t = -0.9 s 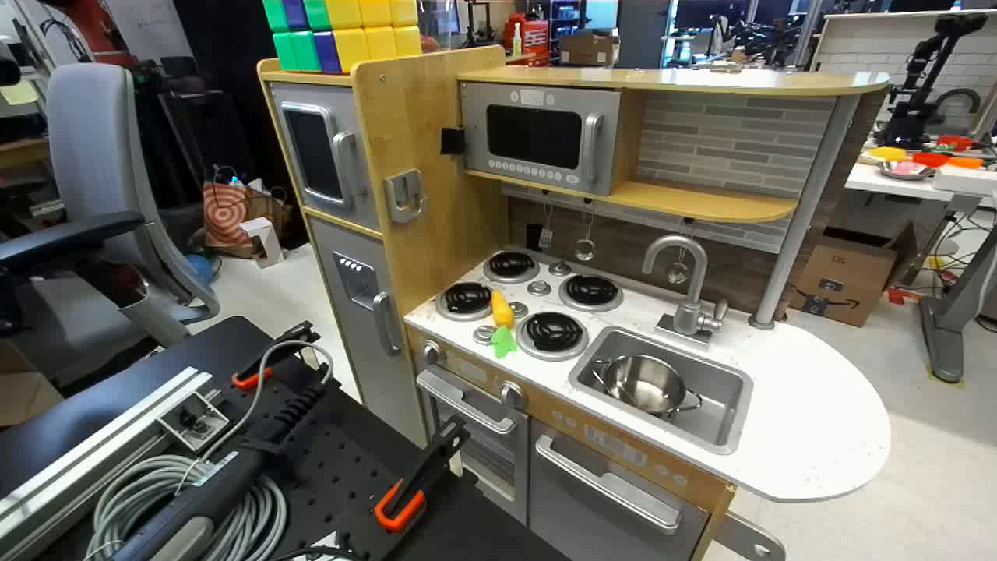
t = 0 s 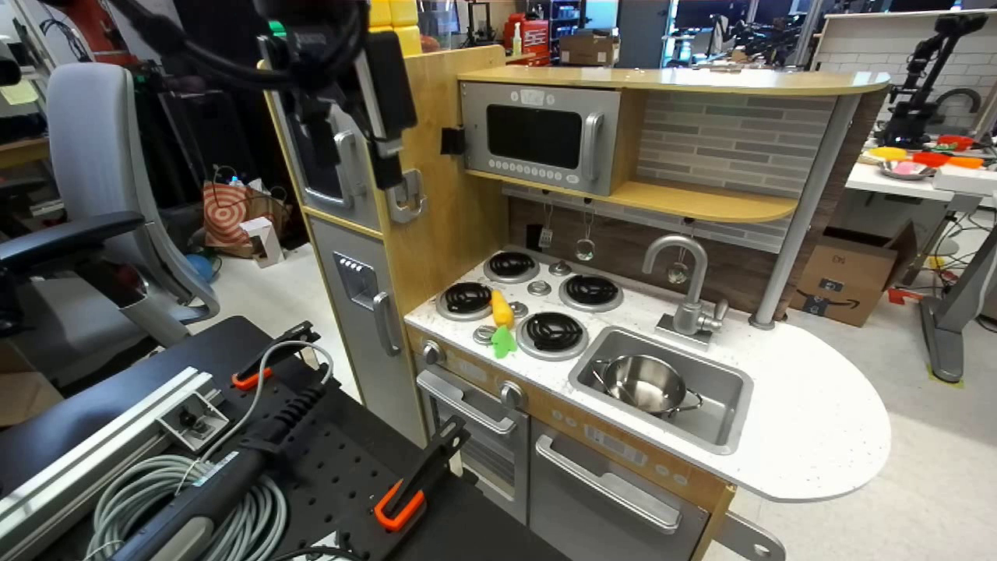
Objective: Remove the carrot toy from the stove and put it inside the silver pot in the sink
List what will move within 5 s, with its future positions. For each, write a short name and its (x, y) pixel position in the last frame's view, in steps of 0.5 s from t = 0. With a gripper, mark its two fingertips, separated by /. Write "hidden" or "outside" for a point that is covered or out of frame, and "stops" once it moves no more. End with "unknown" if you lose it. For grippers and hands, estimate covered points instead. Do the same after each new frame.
gripper: (389, 184)/(332, 167) (432, 206)/(374, 194) (450, 218)/(363, 223) (460, 221)/(365, 238) (483, 207)/(406, 224) (479, 234)/(418, 234) (488, 232)/(430, 232) (499, 245)/(446, 249) (527, 267)/(479, 272) (529, 281)/(484, 284) (517, 291)/(471, 299)

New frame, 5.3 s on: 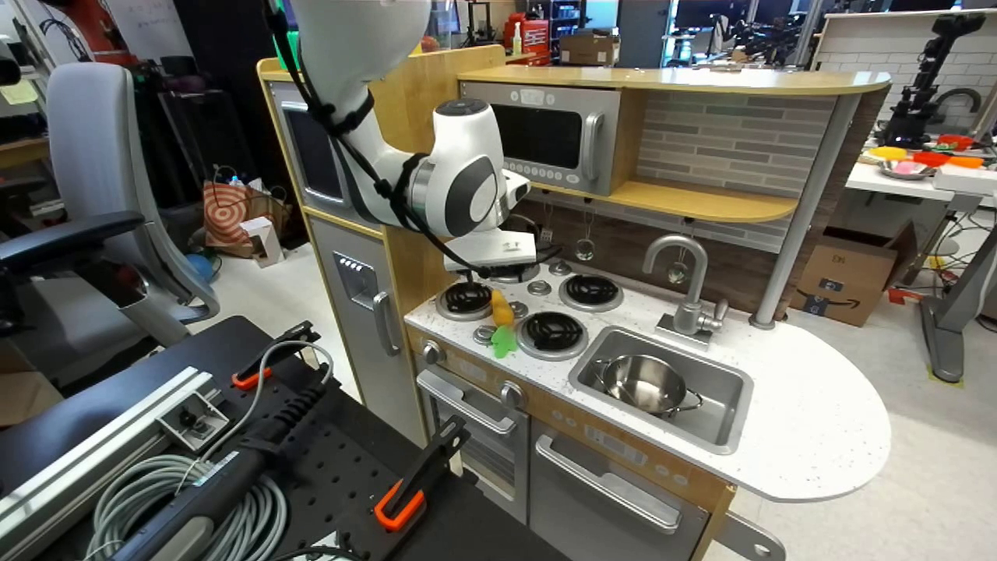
orange toy carrot with green leaves: (502, 321) (502, 321) (502, 321) (501, 321) (513, 319) (564, 313) (618, 307) (656, 321) (659, 365) (658, 390) (657, 390)
gripper: (518, 279)/(474, 284) (521, 296)/(479, 299) (528, 298)/(486, 299) (523, 315)/(496, 313) (520, 315)/(508, 313) (577, 301)/(572, 299) (632, 312)/(627, 309) (678, 313)/(674, 309) (674, 357)/(665, 347) (667, 348)/(641, 319) (620, 298)/(587, 266)

